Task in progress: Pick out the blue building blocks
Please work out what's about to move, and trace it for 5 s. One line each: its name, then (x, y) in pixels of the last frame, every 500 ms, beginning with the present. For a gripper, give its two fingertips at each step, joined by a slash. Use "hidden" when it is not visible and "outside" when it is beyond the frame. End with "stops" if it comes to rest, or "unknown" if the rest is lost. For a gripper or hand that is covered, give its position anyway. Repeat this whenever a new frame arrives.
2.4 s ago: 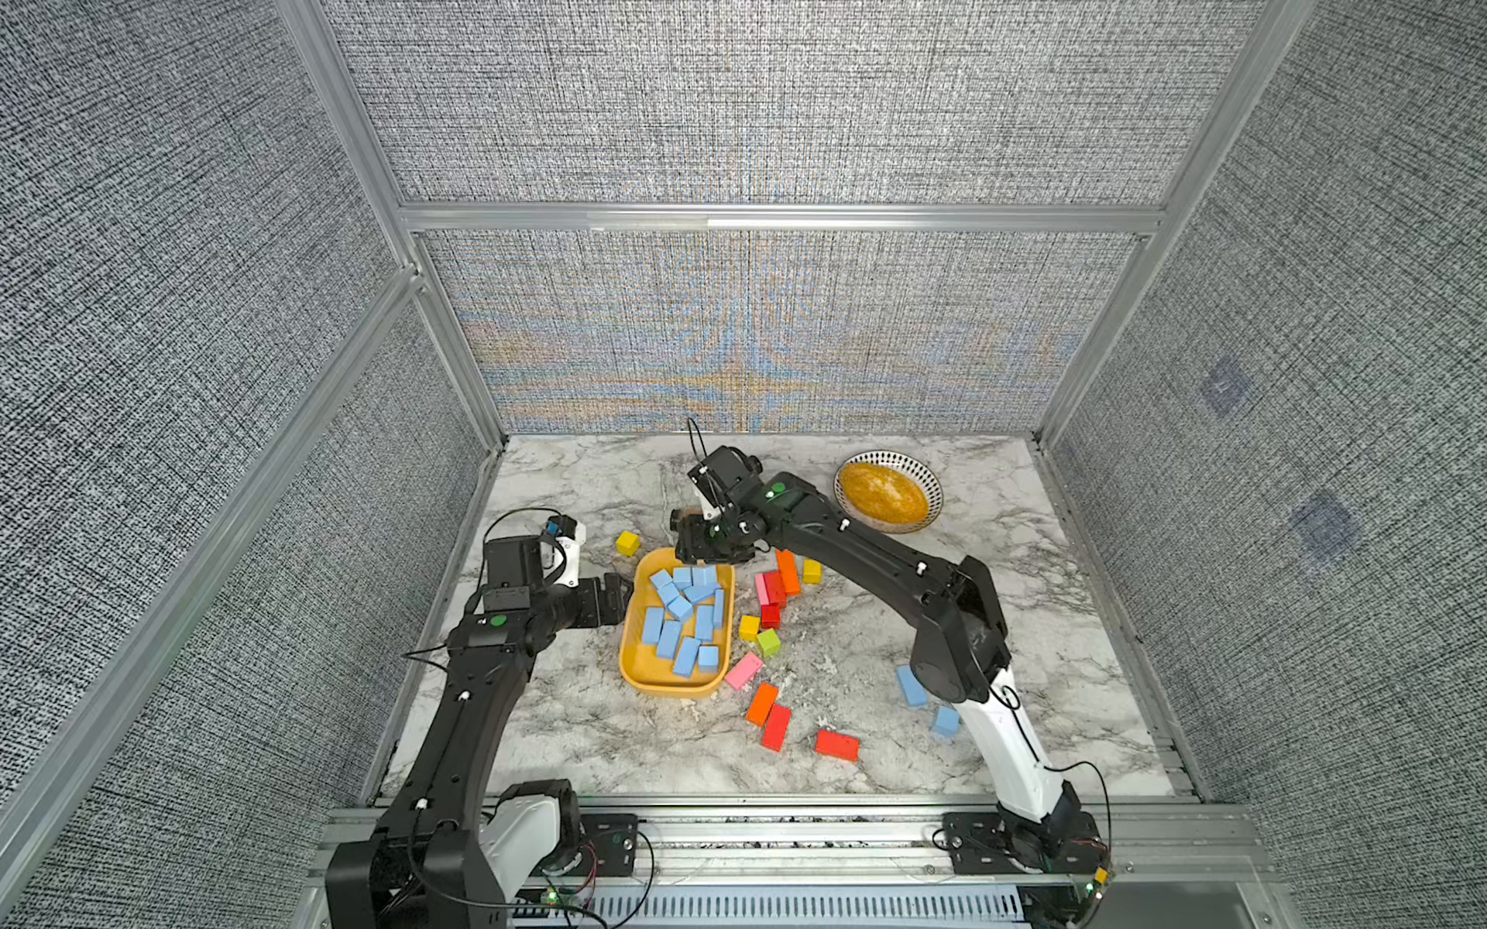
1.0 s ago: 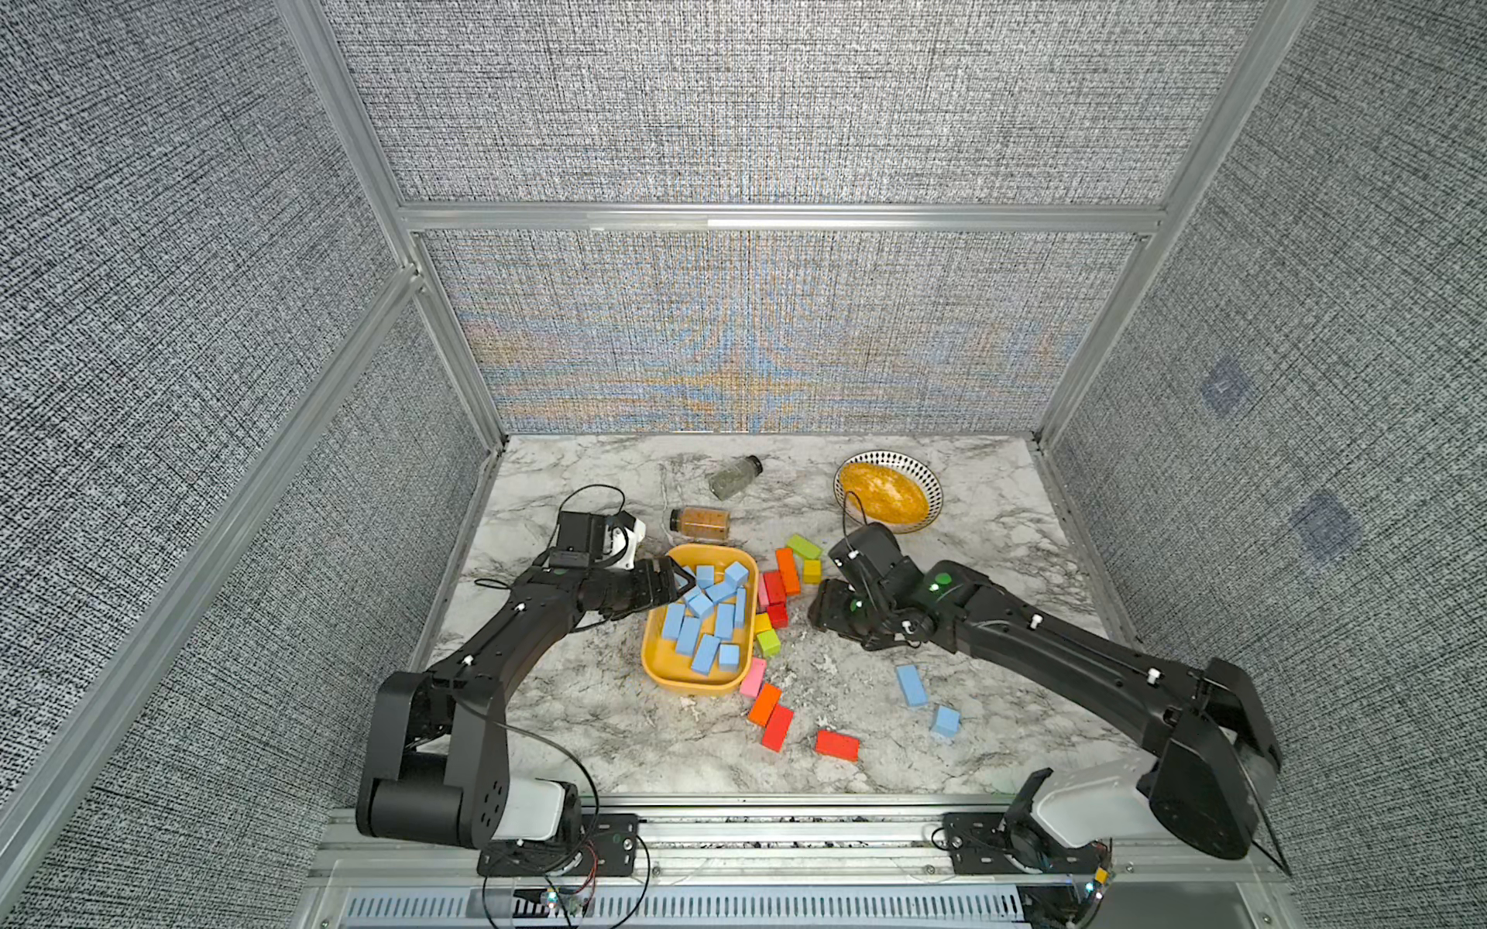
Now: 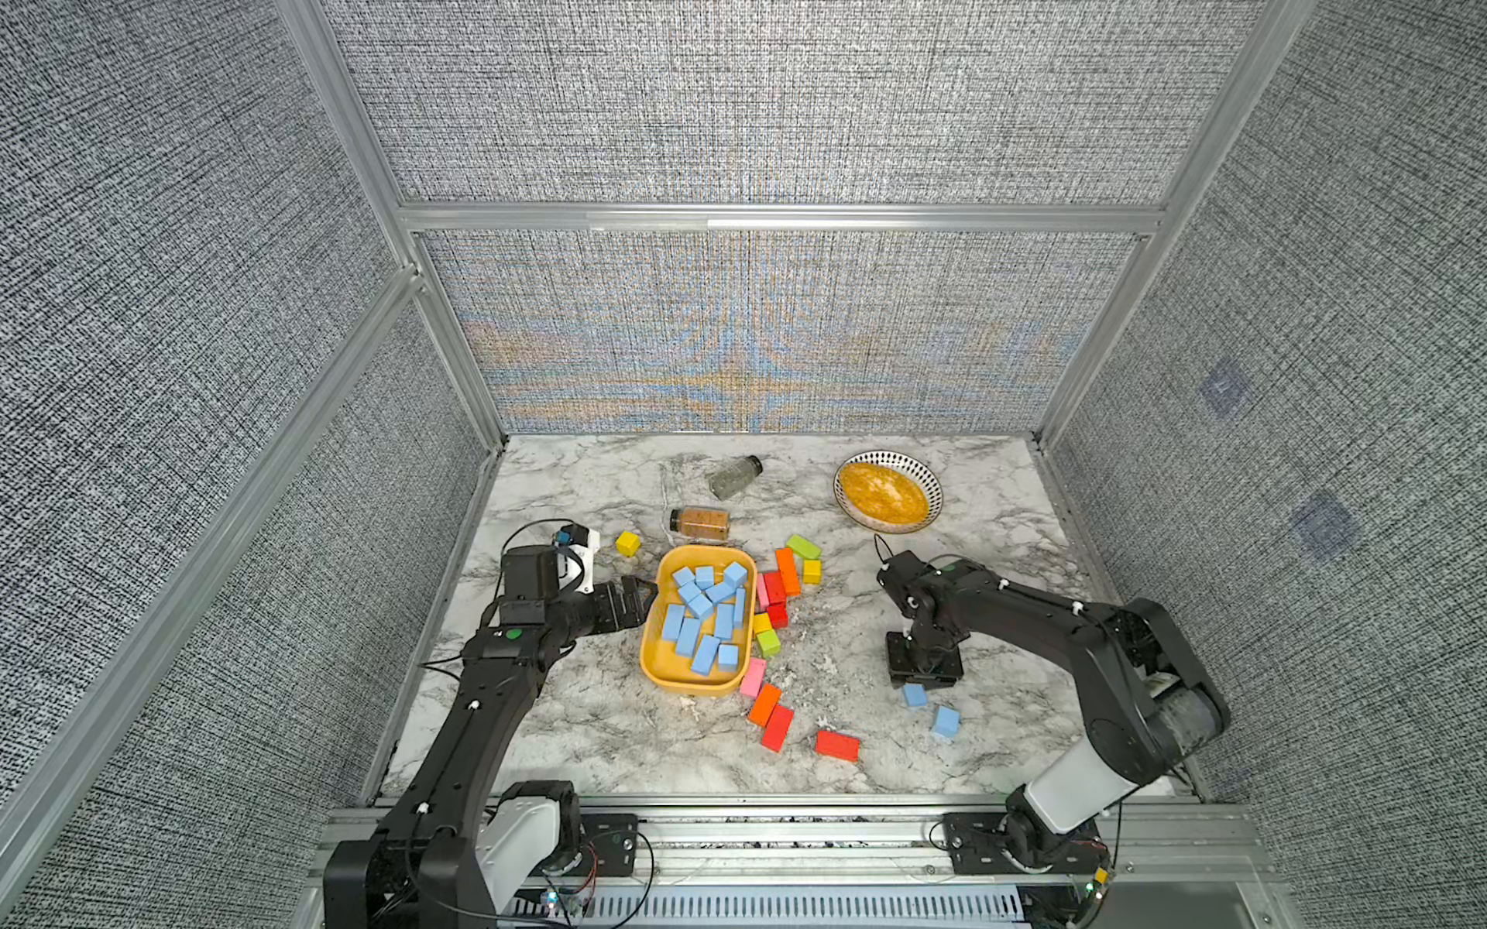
long light blue block: (911, 685) (868, 622) (797, 597) (723, 578) (712, 593) (717, 594) (723, 595) (694, 619) (691, 622) (702, 620) (709, 618)
robot's left gripper: (605, 597)/(655, 589) (605, 595)/(653, 599) (668, 562)/(696, 620) (698, 555)/(717, 624) (709, 557)/(724, 621) (715, 565)/(723, 610) (694, 581)/(696, 623) (688, 588)/(677, 625) (684, 587)/(667, 627) (695, 557)/(688, 607) (698, 574)/(733, 615)
robot's right gripper: (896, 685)/(924, 687) (866, 629)/(883, 631) (753, 565)/(763, 564) (718, 579)/(724, 577) (704, 592)/(710, 590) (706, 580)/(722, 574) (766, 568)/(792, 568) (821, 601)/(850, 611) (818, 600)/(847, 612) (829, 584)/(859, 599) (906, 626)/(934, 644)

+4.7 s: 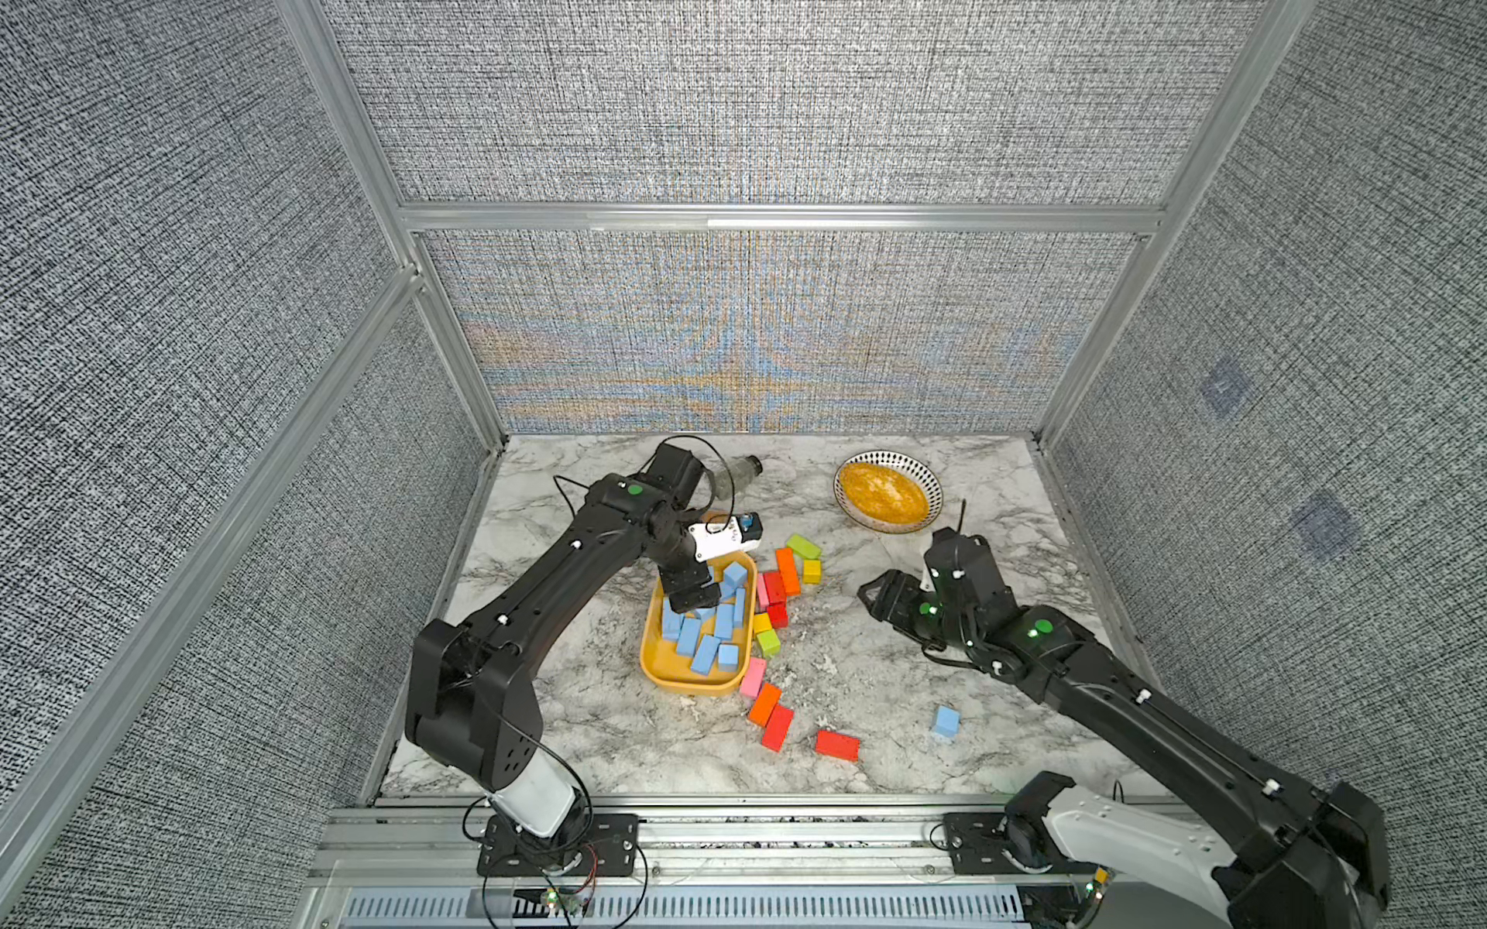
small light blue cube: (946, 720) (946, 720) (946, 722) (905, 681) (770, 612) (725, 623) (727, 618) hidden hidden (672, 606) (672, 606)
robot's left gripper: (700, 551)/(714, 603) (689, 585)/(729, 622) (690, 591)/(732, 625) (690, 592)/(731, 626) (723, 605)/(735, 661) (731, 604)/(733, 656) (736, 606)/(736, 626) (713, 600)/(714, 618) (703, 579)/(707, 634) (597, 550)/(650, 578) (551, 582)/(611, 583)
robot's right gripper: (860, 590)/(890, 608) (924, 686)/(955, 703) (930, 714)/(964, 731) (908, 672)/(925, 680) (754, 613)/(763, 617) (724, 623)/(732, 626) (724, 610)/(739, 616) (813, 581)/(851, 597) (869, 560)/(913, 583) (956, 570)/(1015, 589) (953, 592)/(1014, 598)

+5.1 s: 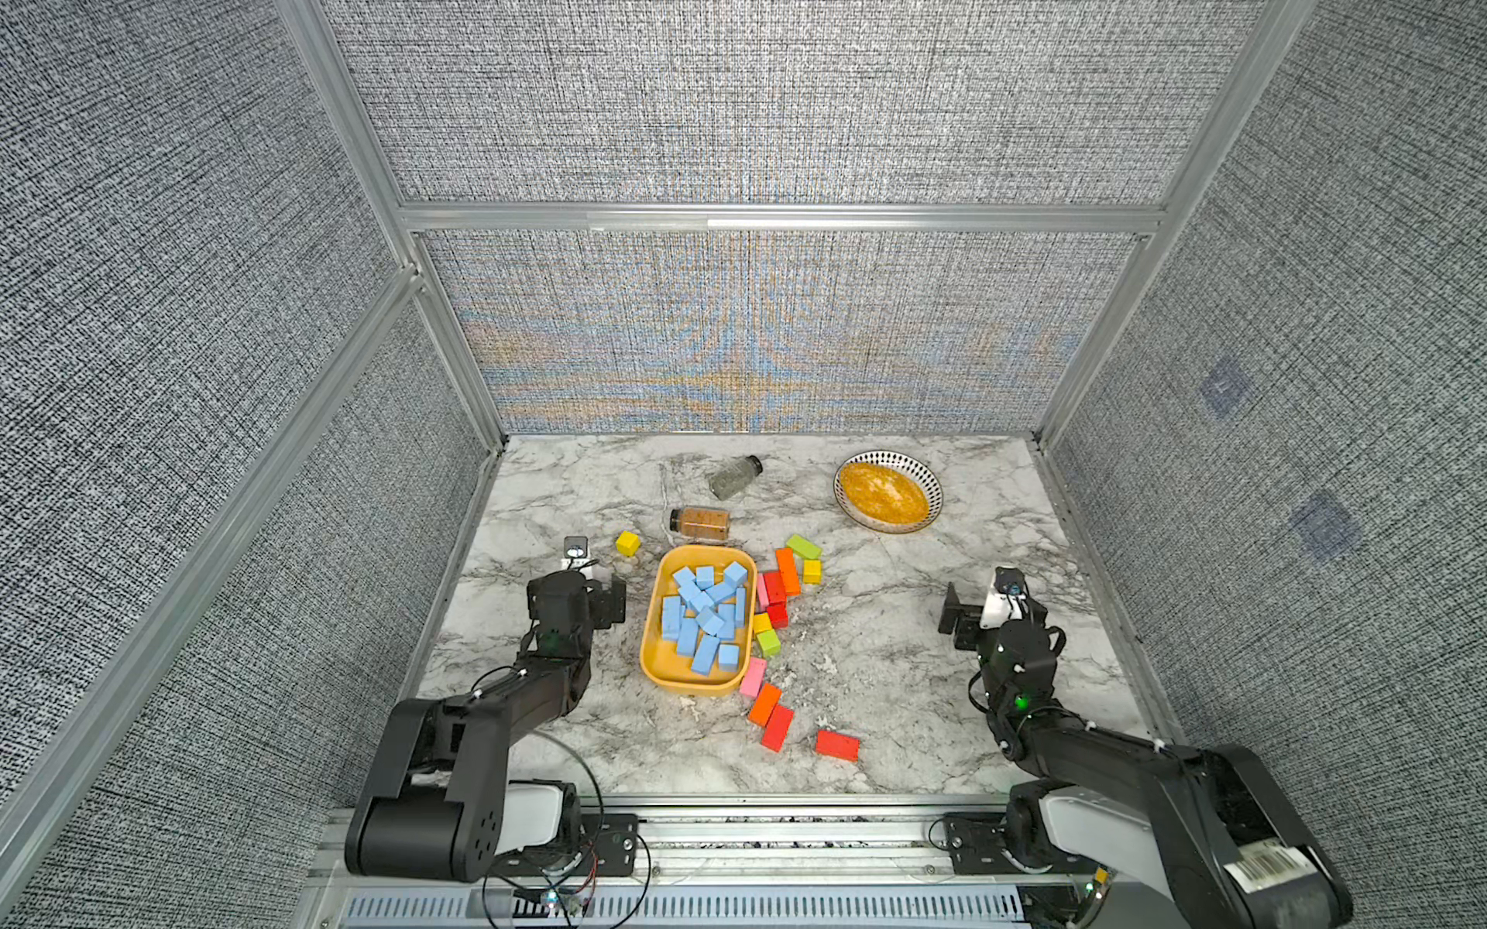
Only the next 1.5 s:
robot's right gripper: (952, 585)/(1014, 591) (952, 556)/(1011, 559) stops

